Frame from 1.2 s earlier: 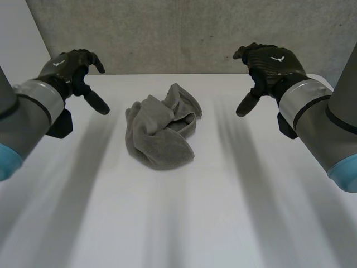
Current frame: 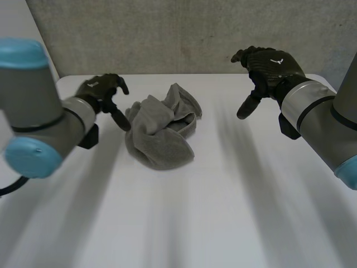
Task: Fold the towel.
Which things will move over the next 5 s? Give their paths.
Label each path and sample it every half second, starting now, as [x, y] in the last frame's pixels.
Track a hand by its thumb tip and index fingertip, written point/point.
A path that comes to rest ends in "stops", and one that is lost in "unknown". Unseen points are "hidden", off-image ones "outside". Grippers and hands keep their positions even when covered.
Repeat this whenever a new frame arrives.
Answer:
gray towel: [162, 128] [175, 139] [191, 153] [206, 166] [206, 165] [203, 147] [180, 74] [155, 111] [162, 142] [168, 150] [172, 150]
left hand: [128, 128]/[127, 93] [175, 171]/[185, 142] [180, 172]/[191, 142] [161, 153]/[168, 120] [157, 163]/[167, 138] [154, 139]/[160, 126] outside [110, 99]/[115, 89] [114, 143]/[119, 130] [127, 167]/[134, 152] [130, 160]/[130, 146]
right hand: [240, 116]/[233, 60] [254, 109]/[244, 53] [253, 132]/[235, 80] [241, 170]/[215, 125] [228, 176]/[214, 142] [229, 135]/[219, 120] outside [214, 126]/[195, 113] [240, 166]/[220, 148] [261, 182]/[245, 161] [270, 178]/[256, 157]

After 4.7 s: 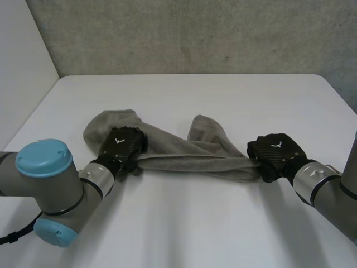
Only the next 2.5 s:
gray towel: [170, 150] [173, 150] [176, 150] [178, 151] [180, 154] [182, 152]
left hand: [135, 169]/[143, 153] [127, 155]/[122, 142] [119, 155]/[117, 142] [112, 155]/[112, 142] [112, 163]/[113, 149] [110, 167]/[113, 152]
right hand: [267, 179]/[253, 158] [272, 177]/[258, 156] [272, 175]/[257, 152] [271, 173]/[257, 149] [269, 188]/[257, 170] [284, 172]/[266, 156]

